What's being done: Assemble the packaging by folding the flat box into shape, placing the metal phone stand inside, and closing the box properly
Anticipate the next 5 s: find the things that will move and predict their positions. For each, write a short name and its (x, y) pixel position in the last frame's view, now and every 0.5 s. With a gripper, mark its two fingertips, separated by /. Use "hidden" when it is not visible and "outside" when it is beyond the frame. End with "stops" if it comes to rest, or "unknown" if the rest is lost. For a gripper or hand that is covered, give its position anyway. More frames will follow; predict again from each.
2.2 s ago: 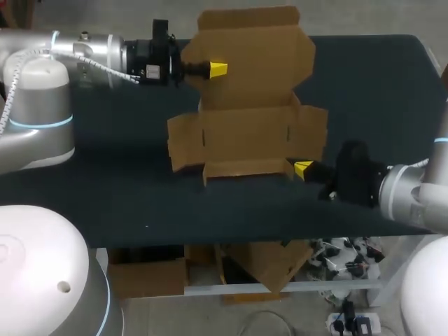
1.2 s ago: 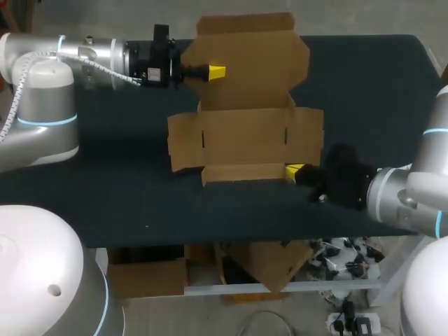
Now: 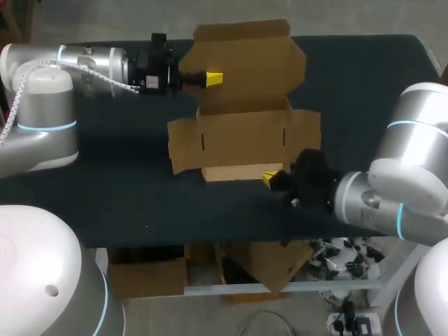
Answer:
left gripper: (223, 78)/(222, 80) (223, 78)/(222, 80) (223, 78)/(222, 80) (223, 78)/(222, 80) (223, 78)/(222, 80) (223, 78)/(222, 80) (223, 78)/(222, 80) (223, 78)/(222, 80) (223, 79)/(222, 81) (223, 81)/(222, 83) (223, 90)/(222, 92)
right gripper: (262, 175)/(264, 173) (260, 172)/(262, 170) (251, 174)/(252, 171) (245, 175)/(247, 173) (241, 175)/(242, 173) (239, 173)/(241, 171) stops

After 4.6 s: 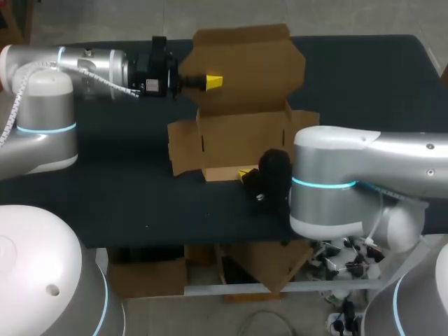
brown cardboard box: (244, 107) (244, 112) (245, 117) (246, 121) (246, 123) (247, 126) stops
left gripper: (223, 81)/(222, 83) (223, 92)/(223, 94) (224, 103)/(223, 105) (225, 109)/(224, 111) (225, 114)/(225, 116) (226, 118)/(225, 120) stops

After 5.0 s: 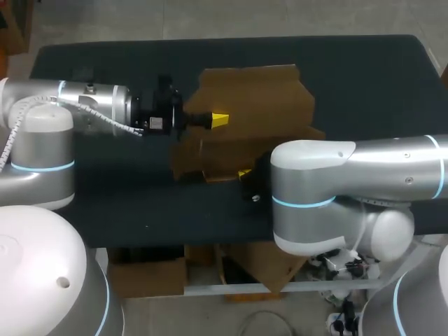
right gripper: (238, 174)/(239, 171) (238, 174)/(239, 171) (238, 173)/(239, 171) (238, 173)/(239, 170) (238, 172)/(239, 170) (238, 172)/(239, 170) (237, 172)/(239, 170) (240, 174)/(241, 172) (244, 179)/(246, 177) (254, 183)/(255, 181) (268, 187)/(270, 185)

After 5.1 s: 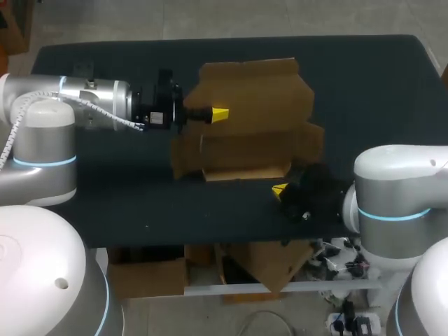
right gripper: (272, 188)/(274, 186) (298, 190)/(299, 187) (322, 189)/(324, 186) (340, 186)/(342, 182) (343, 182)/(347, 175) (336, 177)/(343, 166) (325, 167)/(332, 155) (316, 160)/(324, 149) (312, 153)/(321, 146) (307, 152)/(317, 145) (300, 157)/(311, 149)

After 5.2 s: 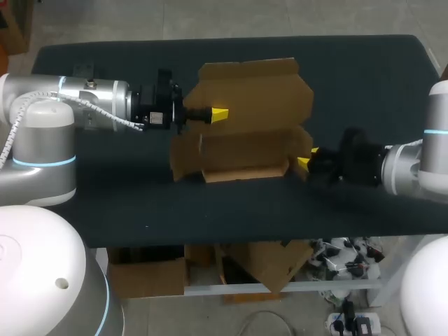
right gripper: (298, 159)/(309, 150) (292, 165)/(305, 154) (284, 168)/(294, 155) (277, 171)/(286, 157) (275, 178)/(285, 164) (276, 186)/(287, 172) (289, 190)/(300, 176) (301, 192)/(314, 179) (311, 197)/(325, 184) (321, 198)/(335, 184) (324, 197)/(339, 181)

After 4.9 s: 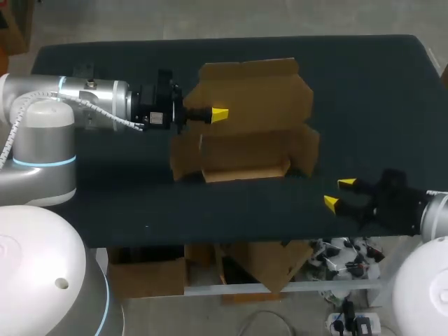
brown cardboard box: (246, 123) (246, 123) (246, 123) (246, 123) (246, 124) (246, 126) (247, 130) stops
left gripper: (228, 113)/(227, 116) (228, 113)/(227, 116) (228, 113)/(227, 116) (228, 113)/(227, 116) (229, 115)/(228, 117) (229, 119)/(228, 121) (228, 123)/(228, 125) stops

